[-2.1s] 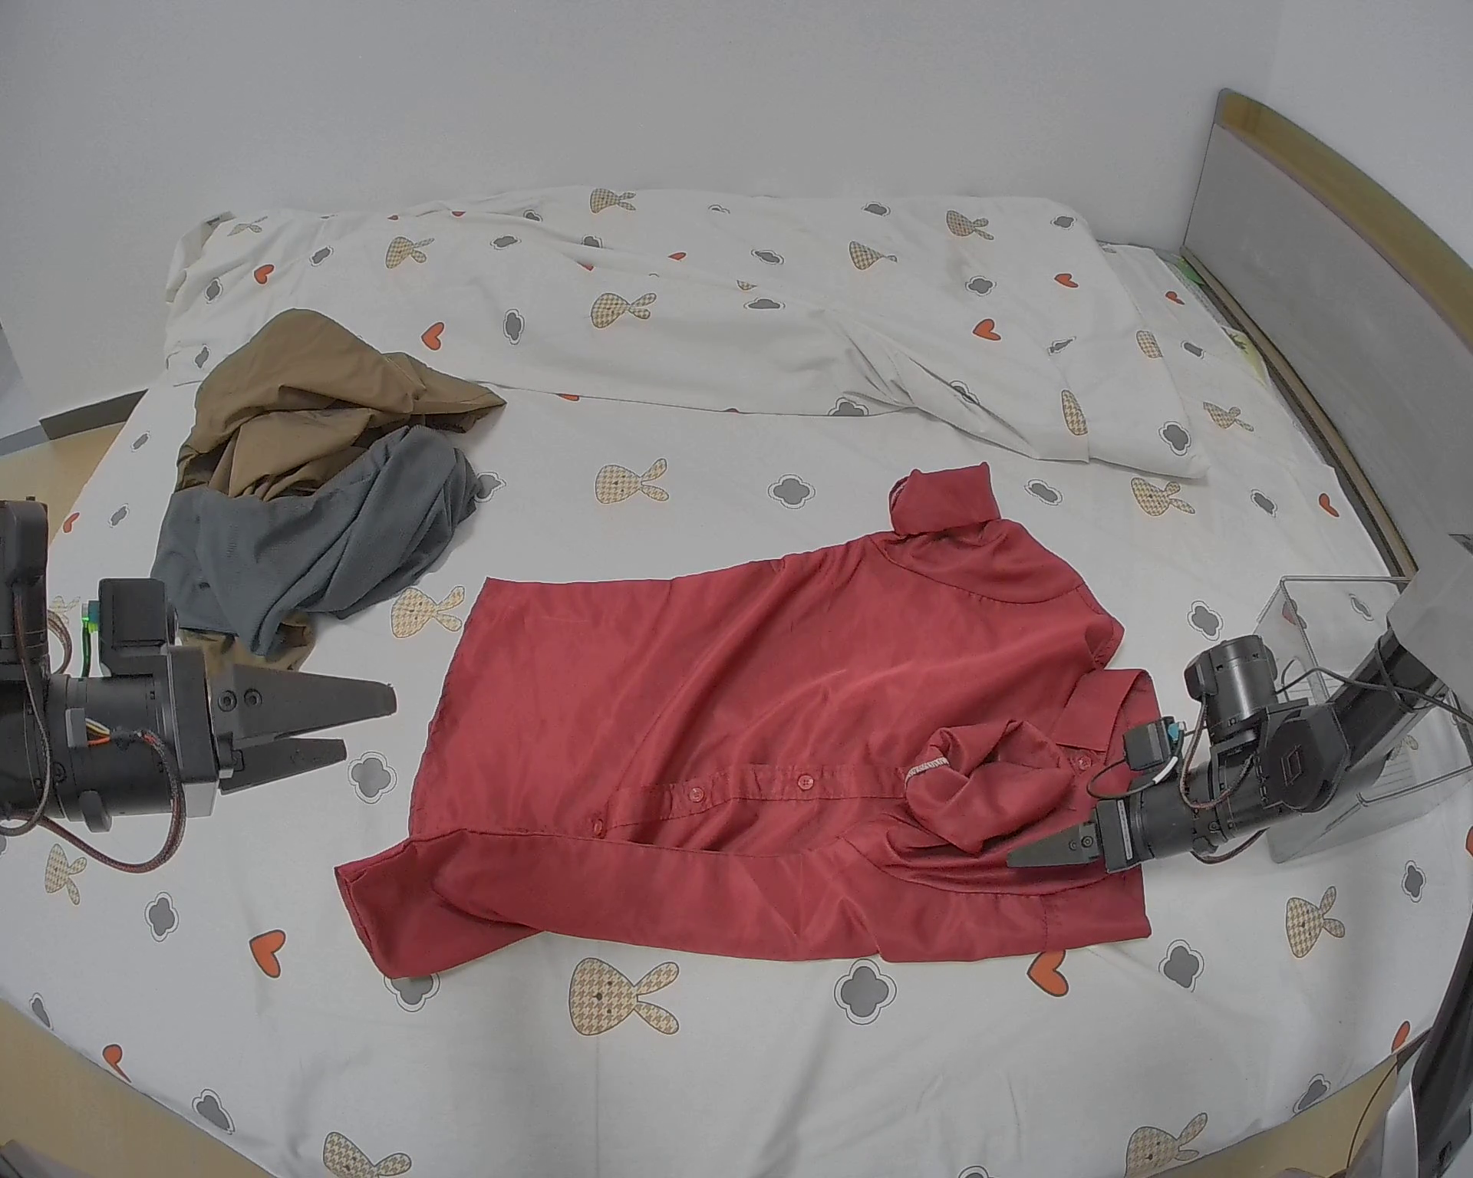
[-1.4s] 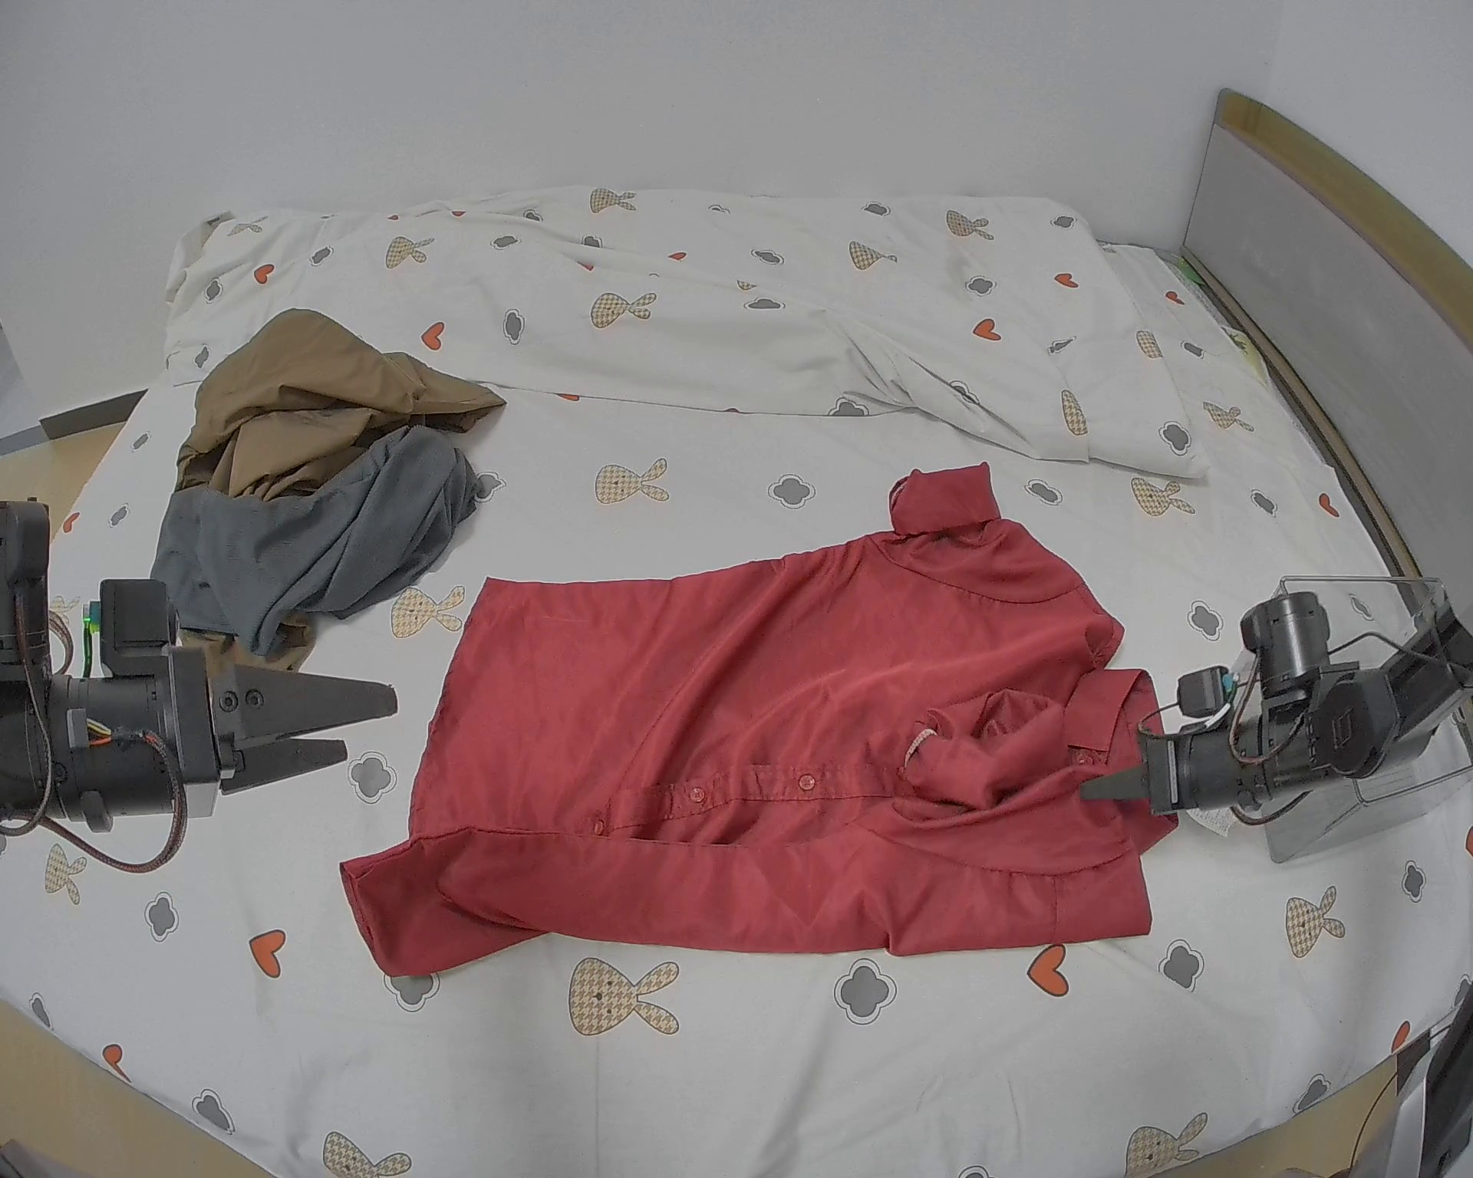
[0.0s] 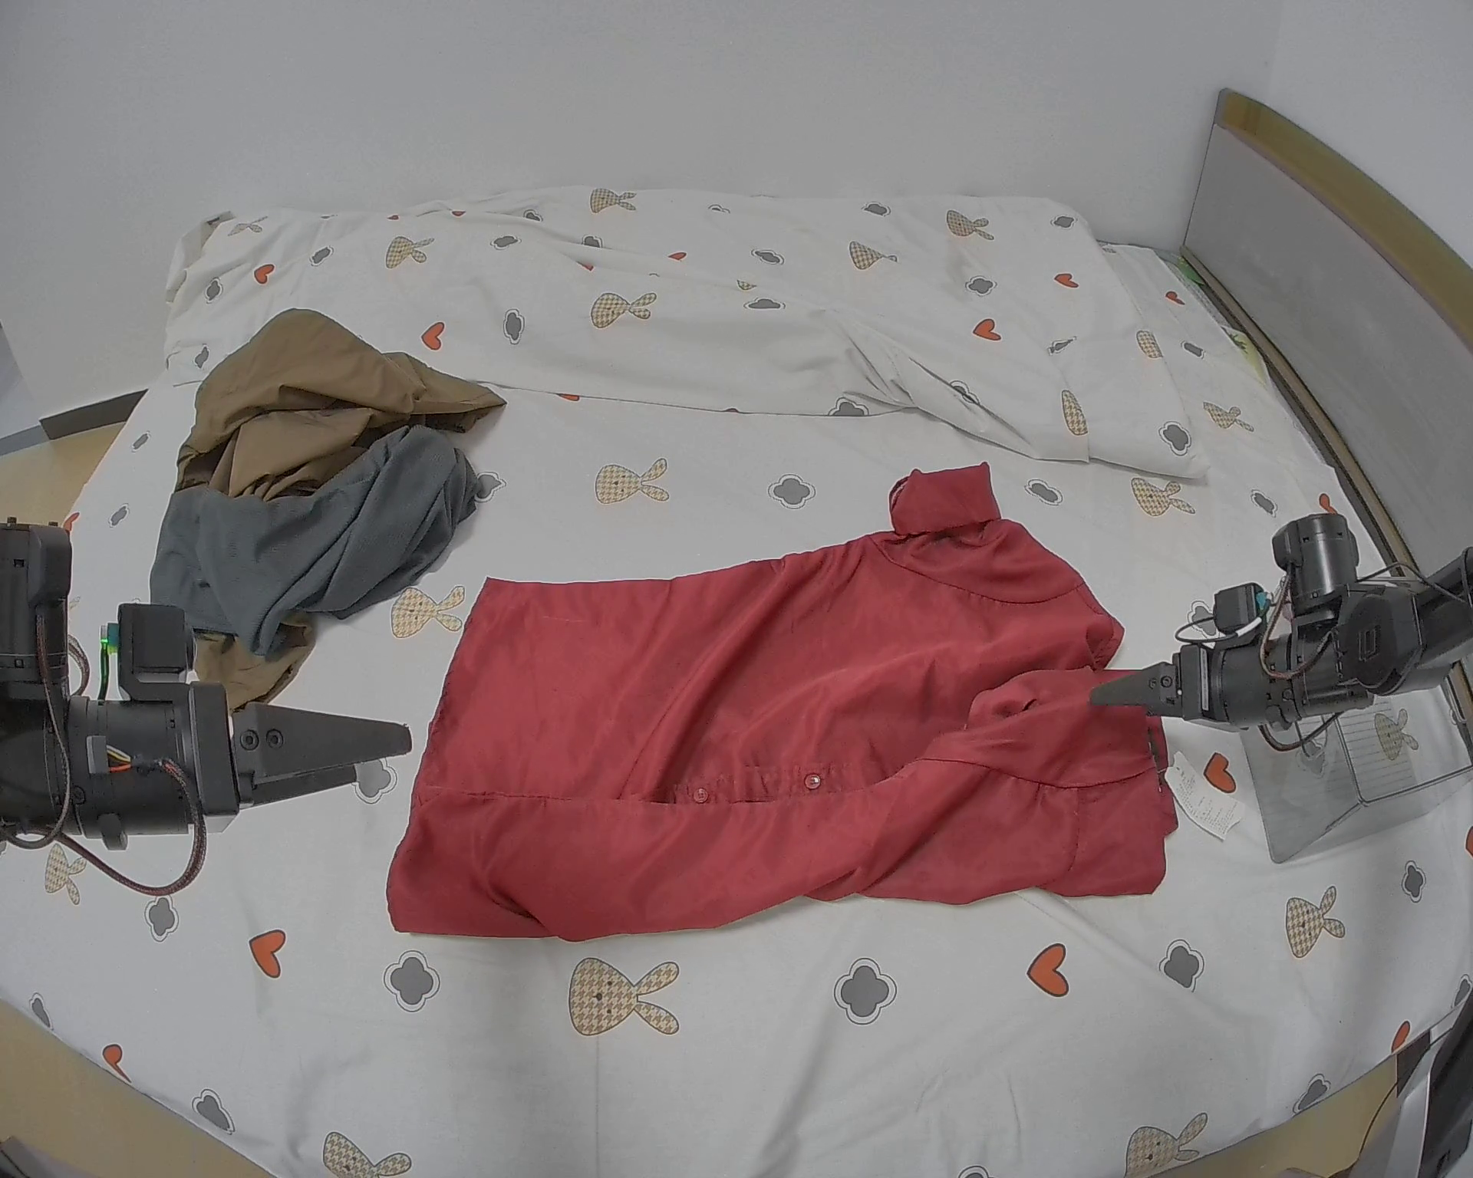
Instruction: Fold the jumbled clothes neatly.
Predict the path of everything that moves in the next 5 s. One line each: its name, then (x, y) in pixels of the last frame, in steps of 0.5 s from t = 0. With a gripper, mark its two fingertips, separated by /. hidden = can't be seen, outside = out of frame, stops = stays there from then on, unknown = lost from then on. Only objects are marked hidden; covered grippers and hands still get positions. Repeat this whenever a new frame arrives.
robot's left gripper: (356, 762)/(405, 729) (358, 765)/(407, 732) (358, 766)/(407, 734) (358, 766)/(407, 734) (359, 769)/(409, 737) (387, 783)/(443, 748) (391, 797)/(449, 769) (404, 798)/(473, 773) (425, 782)/(496, 773) (438, 790)/(507, 790) (454, 804)/(514, 804)
robot's right gripper: (1098, 687)/(1154, 701) (1118, 789)/(1173, 795) (1112, 813)/(1168, 816) (1094, 830)/(1147, 829) (1111, 851)/(1126, 851) (1165, 767)/(1168, 768) (1204, 690)/(1207, 691) (1201, 771)/(1205, 771) (1193, 785)/(1196, 785) (1192, 794)/(1196, 794) (1190, 796)/(1193, 796)

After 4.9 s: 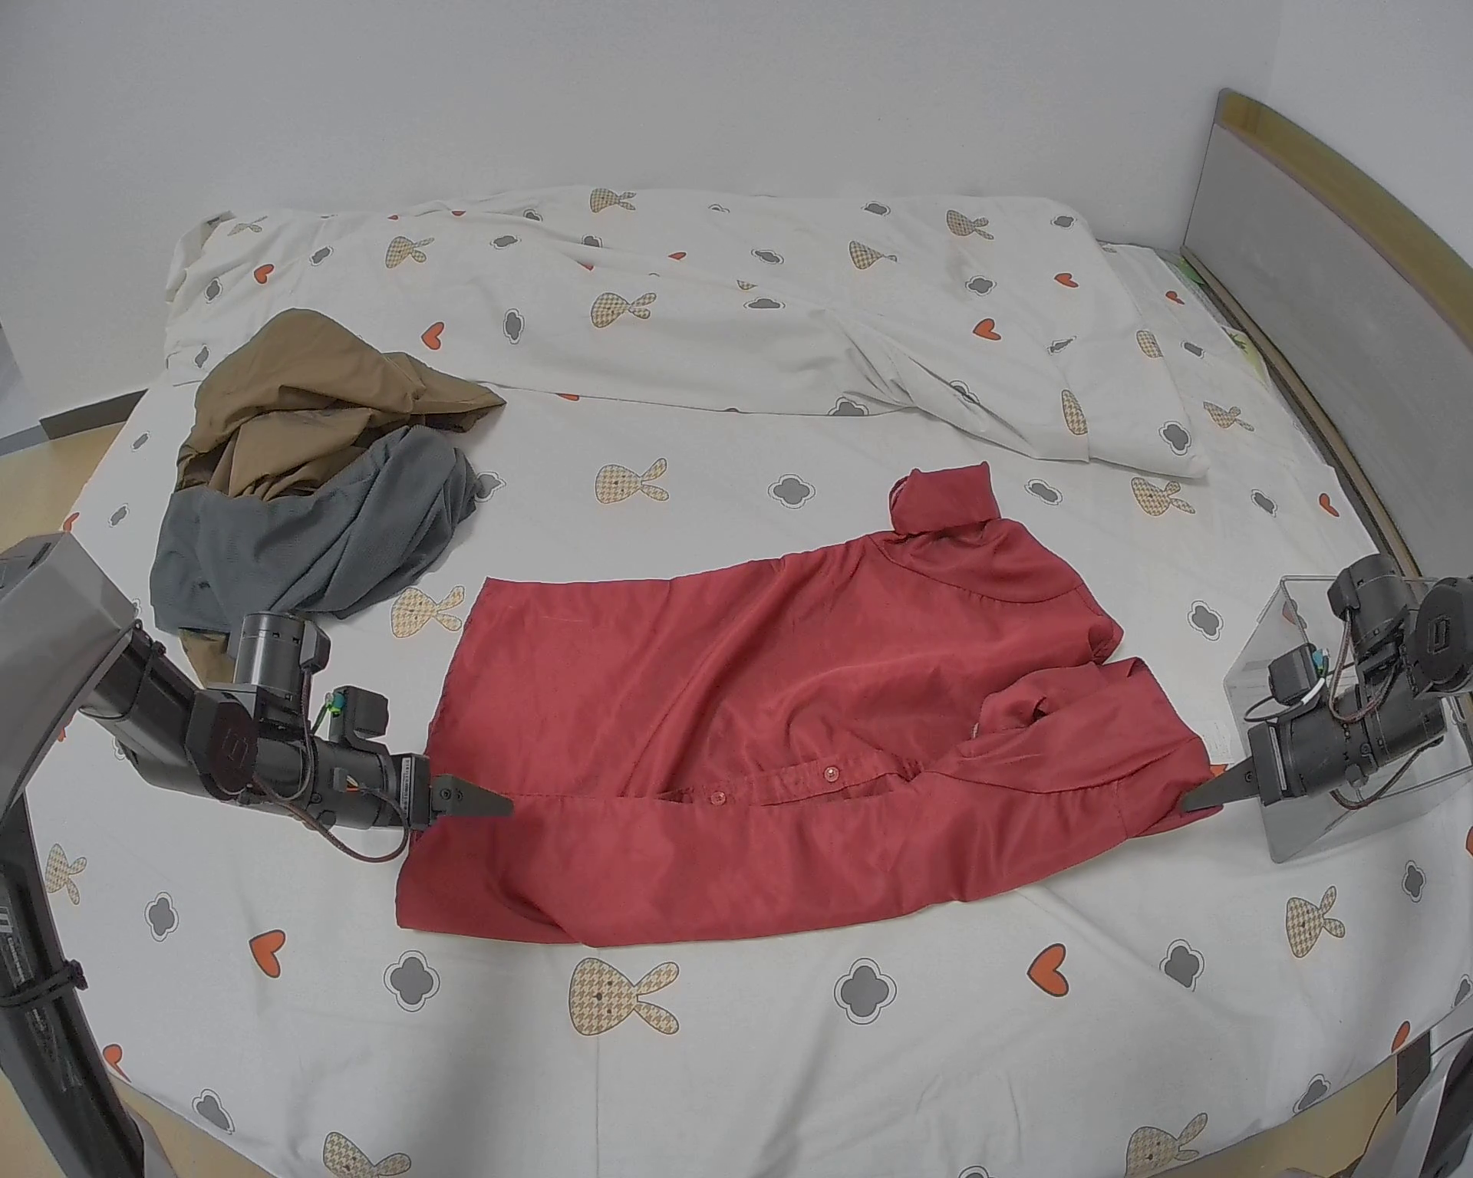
robot's left gripper: (445, 801)/(514, 800) (474, 804)/(477, 804) (430, 788)/(433, 788) (429, 792)/(441, 791) (379, 771)/(451, 764) (437, 766)/(513, 745) stops
robot's right gripper: (1190, 796)/(1193, 796) (1189, 796)/(1192, 796) (1192, 788)/(1195, 788) (1186, 788)/(1204, 787) (1188, 763)/(1246, 760) (1072, 676)/(1153, 685) (1035, 662)/(1117, 669) (1034, 689)/(1093, 694) (1076, 663)/(1082, 664) (1104, 611)/(1111, 611) (1085, 552)/(1092, 553)

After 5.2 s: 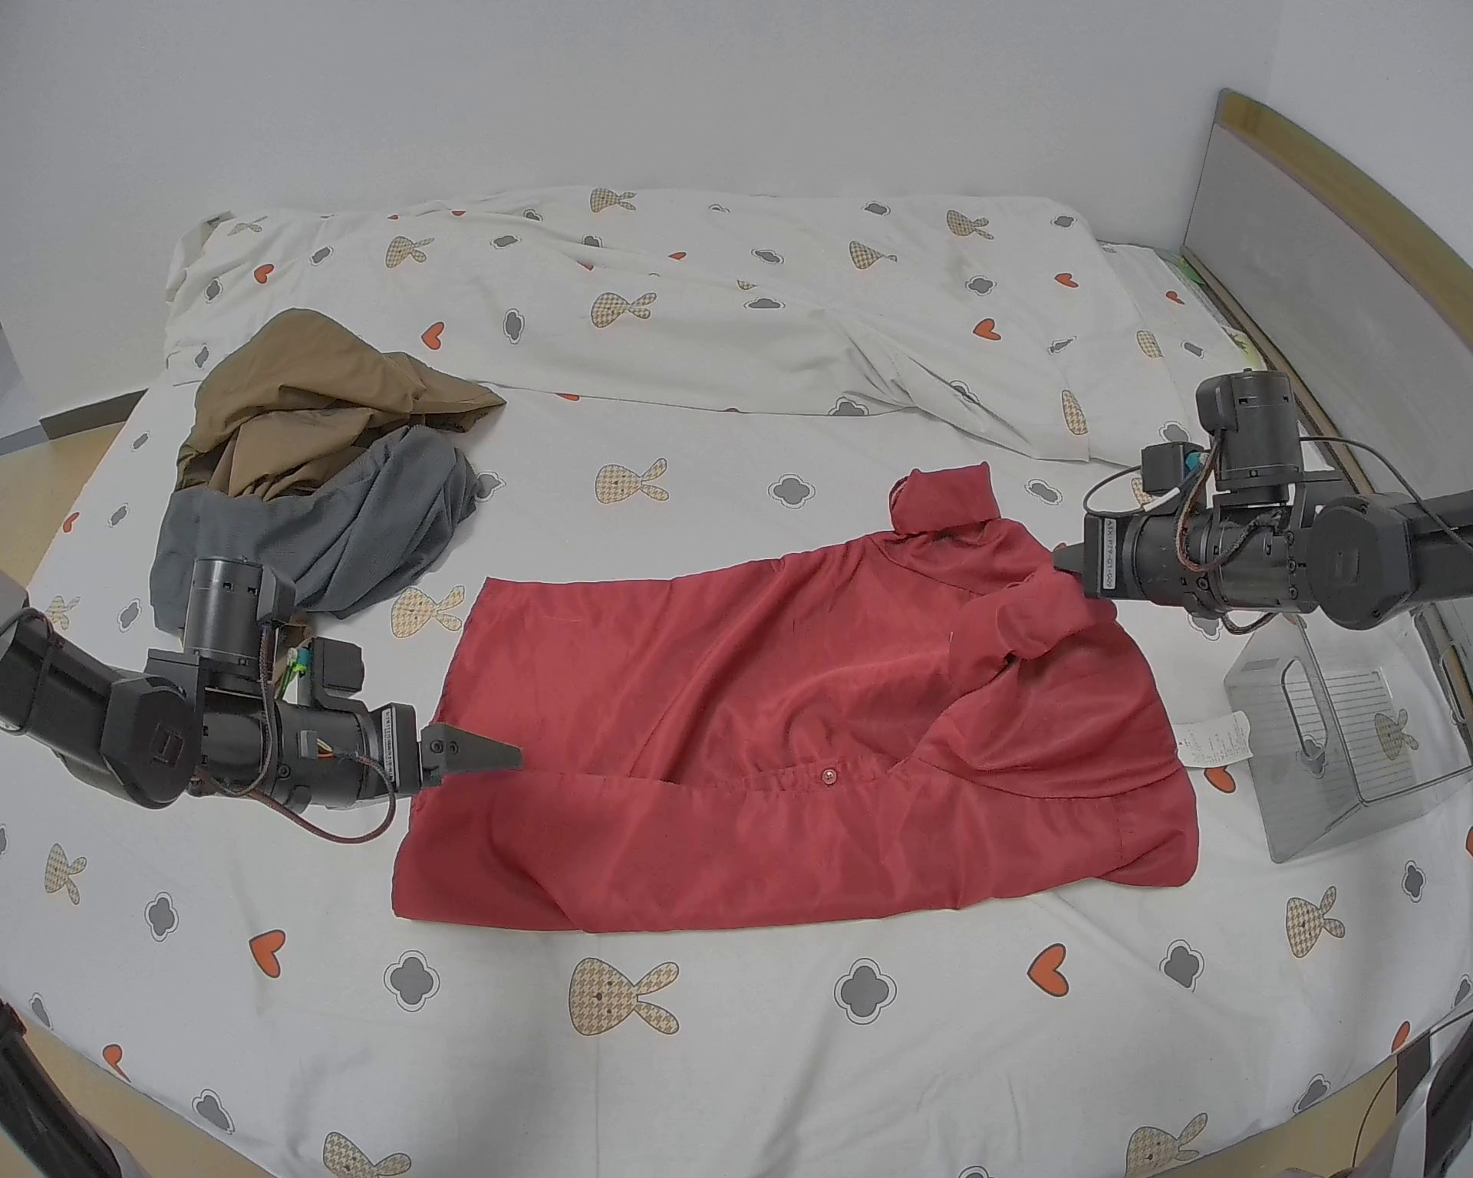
robot's right gripper: (1063, 547)/(1070, 547) (1026, 635)/(1116, 626) (1015, 635)/(1106, 649) (982, 595)/(1070, 654) (969, 598)/(1053, 660) (1016, 638)/(1021, 642) (1035, 631)/(1040, 635) (1072, 596)/(1077, 601) (1062, 651)/(1067, 654) (1059, 757)/(1063, 760) (1032, 757)/(1113, 802)

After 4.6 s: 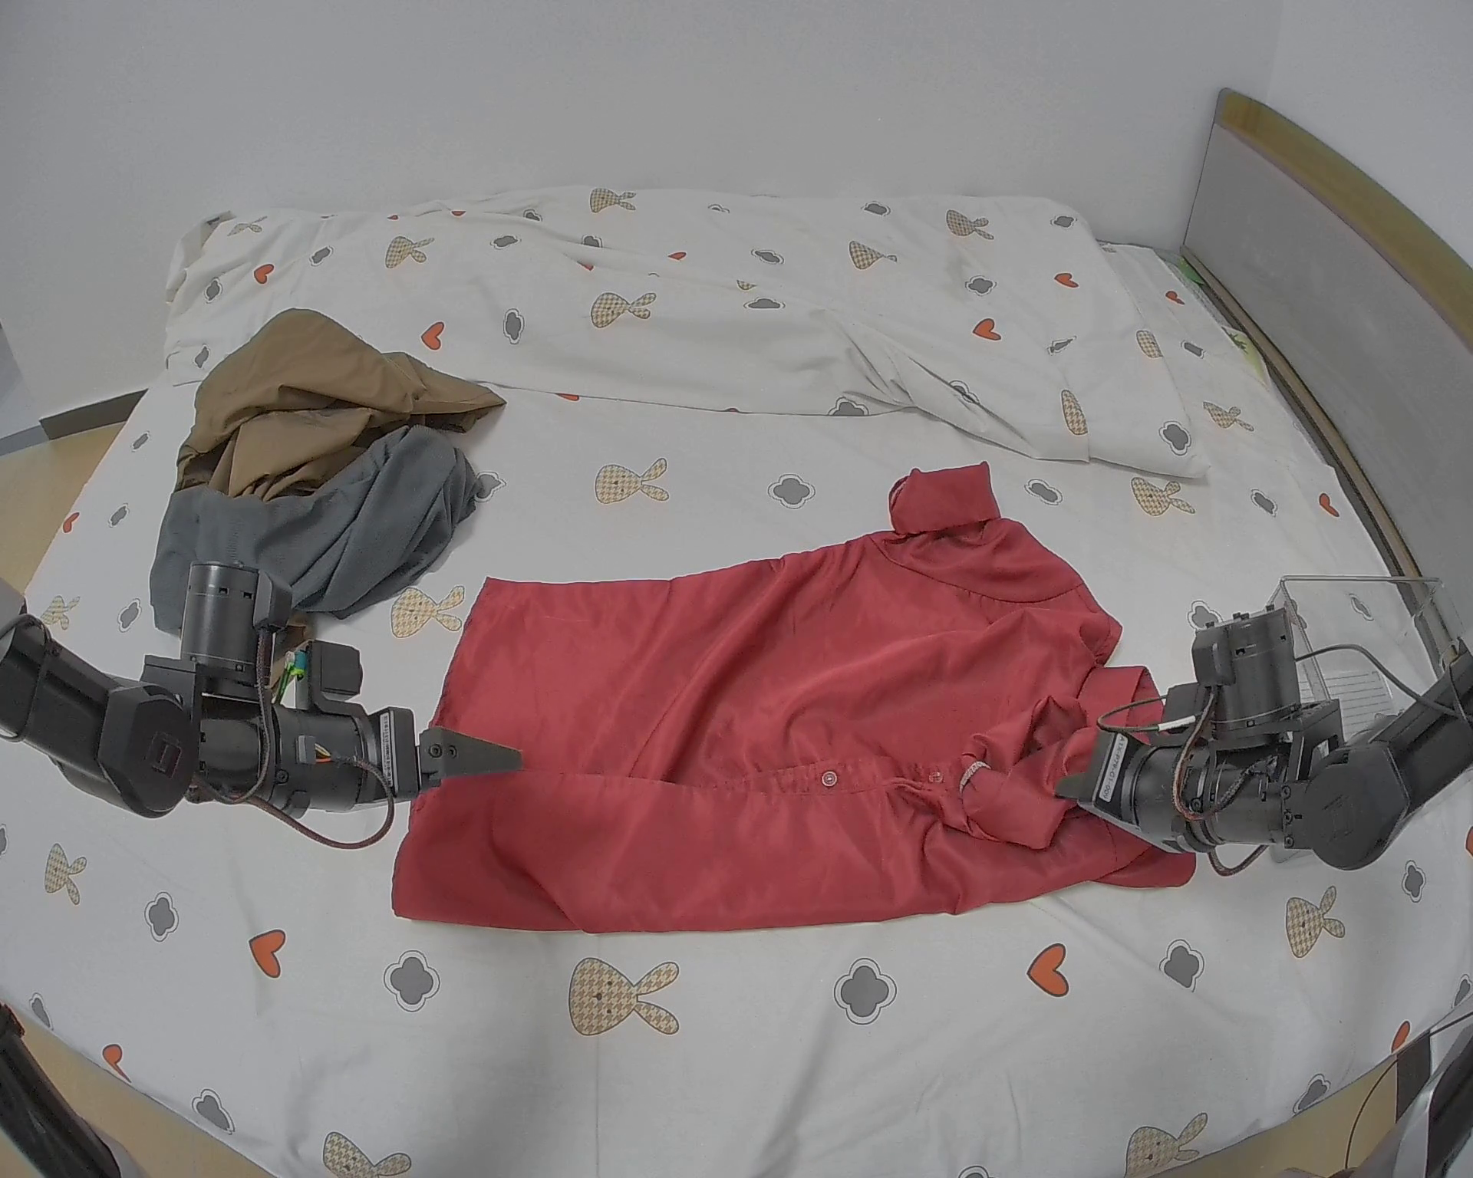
robot's right gripper: (1061, 777)/(1066, 779) (1038, 743)/(1120, 791) (1002, 556)/(1087, 621) (918, 592)/(1005, 646) (931, 662)/(1021, 711) (963, 796)/(1060, 835) (980, 742)/(1076, 788) (947, 577)/(1040, 636) (915, 657)/(1006, 704) (977, 709)/(1073, 756) (982, 696)/(1070, 744)

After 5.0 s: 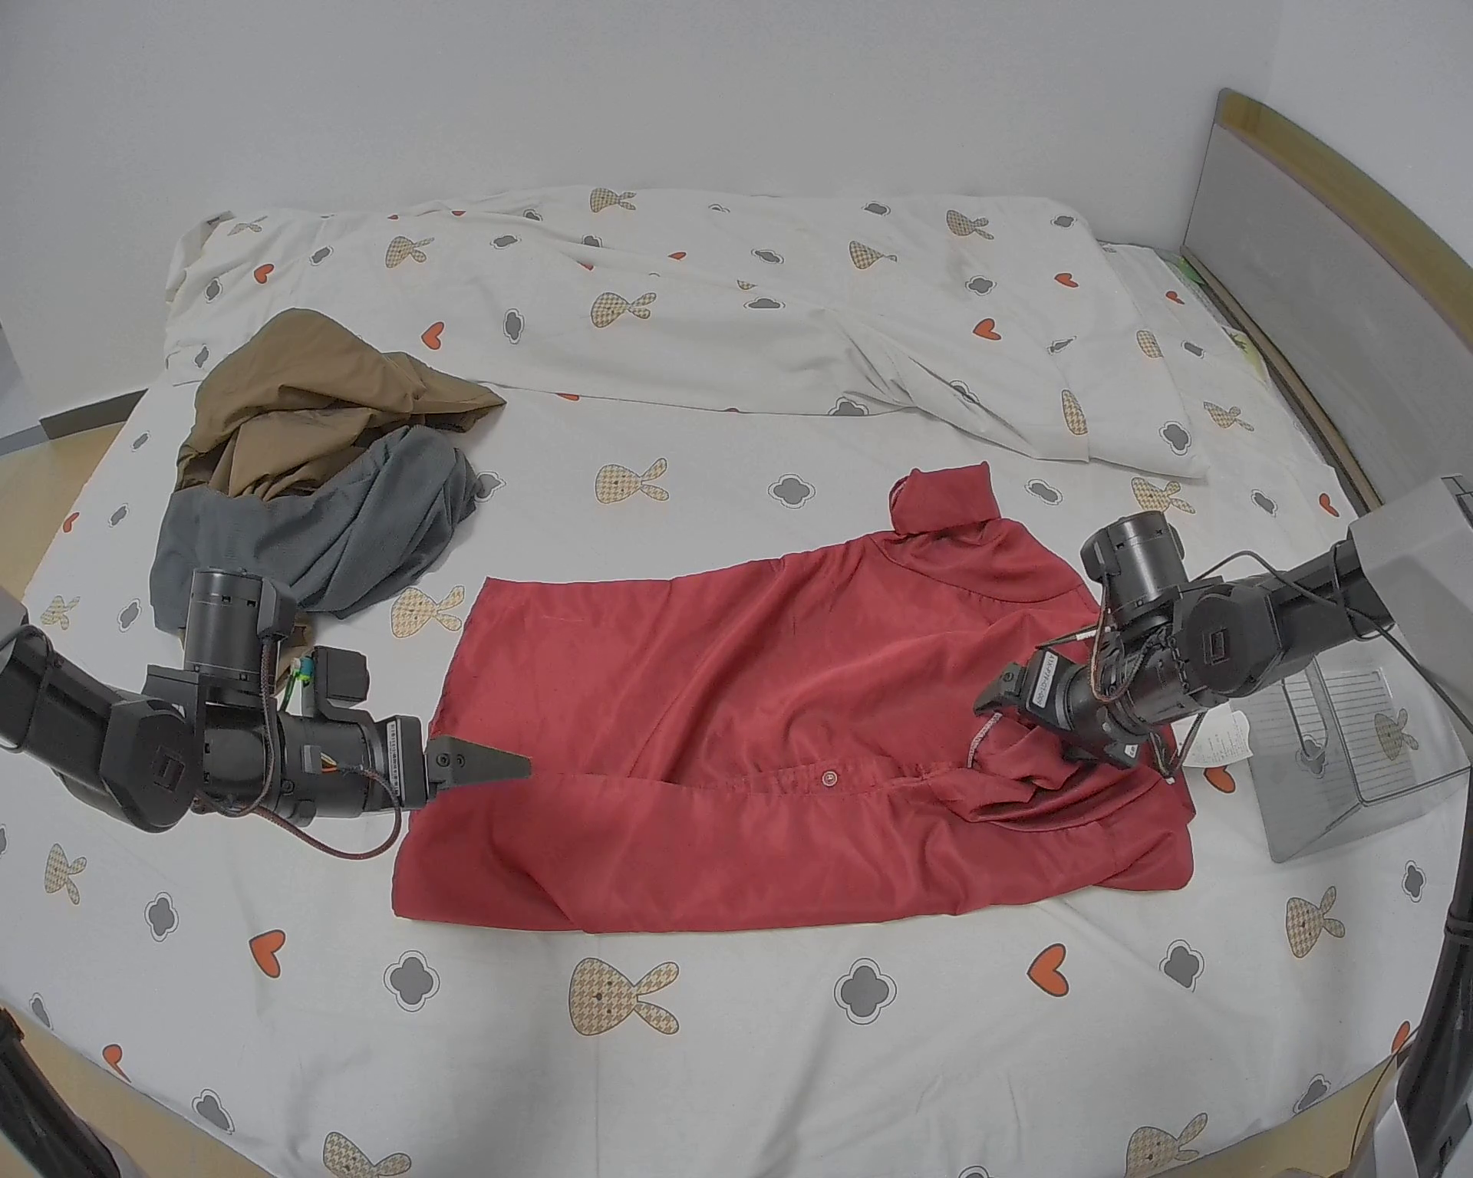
robot's left gripper: (454, 775)/(530, 760) (458, 777)/(535, 763) (458, 777)/(535, 763) (458, 777)/(535, 763) (459, 780)/(536, 767) (459, 781)/(536, 768) (458, 781)/(535, 767) (475, 786)/(551, 770) (516, 779)/(592, 763) (470, 786)/(545, 766) (452, 778)/(526, 757)
robot's right gripper: (982, 696)/(1070, 744) (983, 715)/(1067, 760) (1041, 742)/(1050, 748) (1061, 737)/(1069, 743) (1038, 818)/(1100, 856) (1061, 653)/(1137, 723) (1043, 560)/(1118, 637) (1021, 640)/(1109, 697) (1011, 630)/(1110, 676) (1080, 608)/(1188, 642) (1077, 589)/(1181, 627)

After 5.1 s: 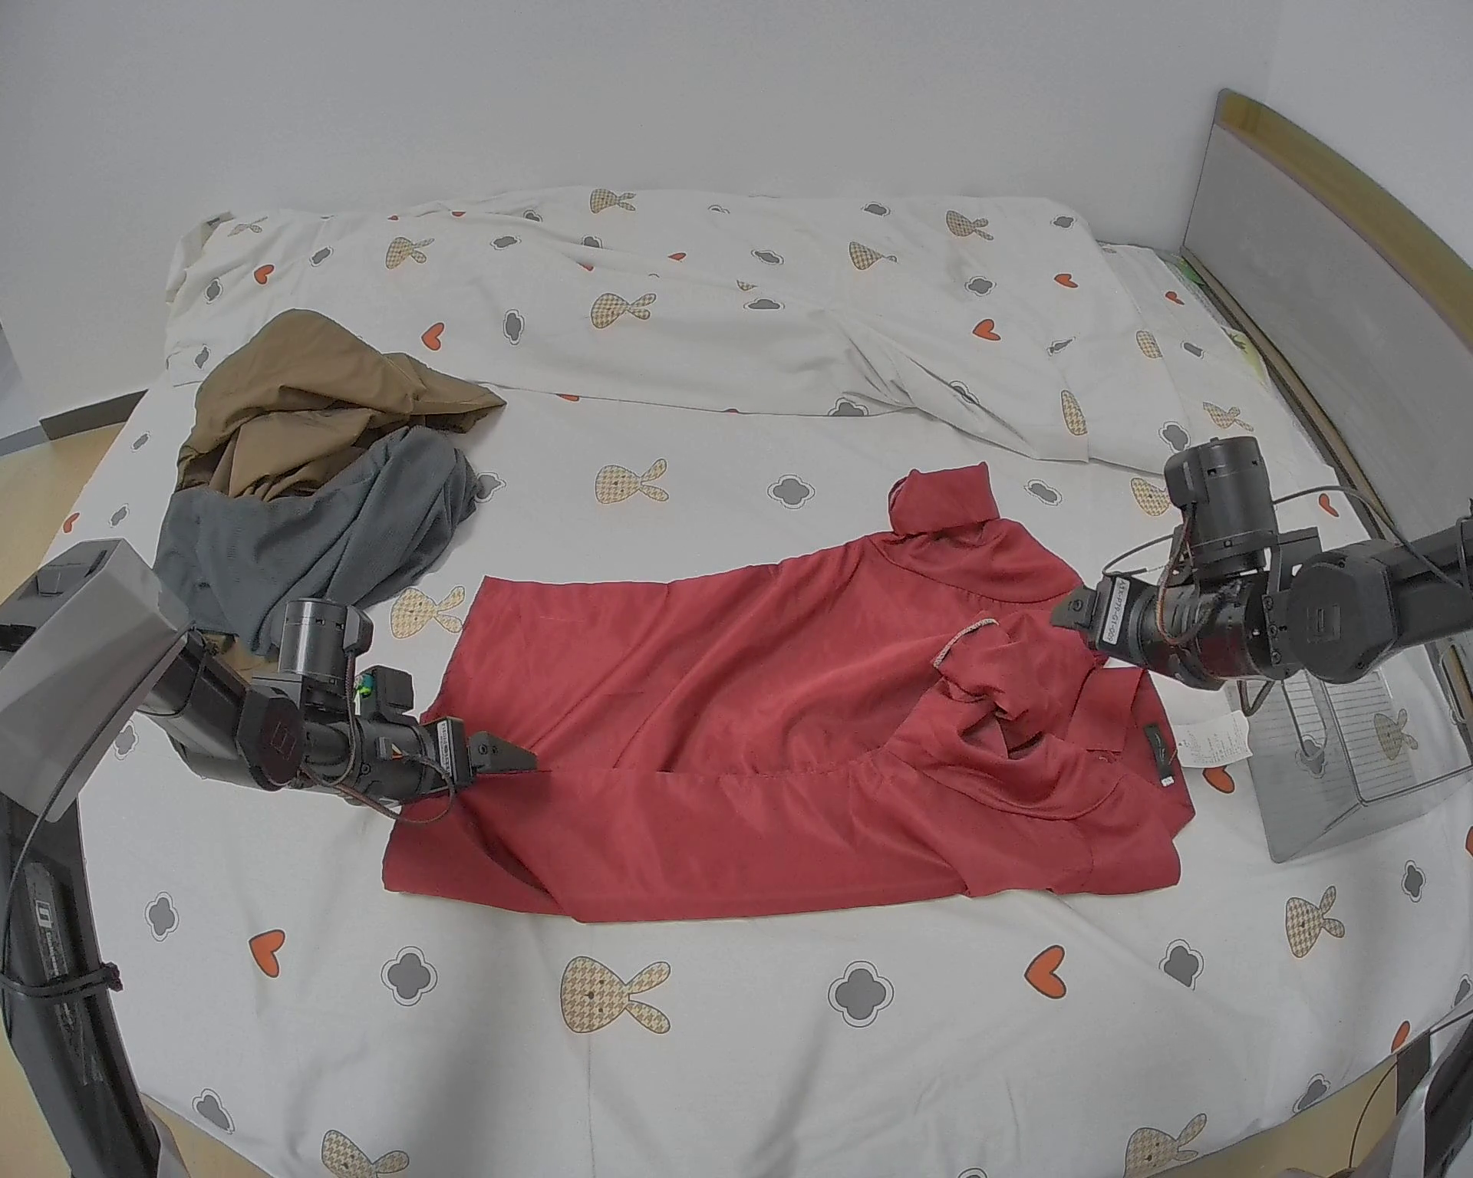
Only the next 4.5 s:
robot's right gripper: (1062, 605)/(1162, 643) (1066, 738)/(1139, 744) (1048, 731)/(1120, 744) (1057, 705)/(1131, 720) (1037, 737)/(1112, 748) (1028, 762)/(1103, 771) (1084, 760)/(1088, 761) (1159, 725)/(1163, 726) (1157, 722)/(1163, 724) (1138, 785)/(1205, 807)

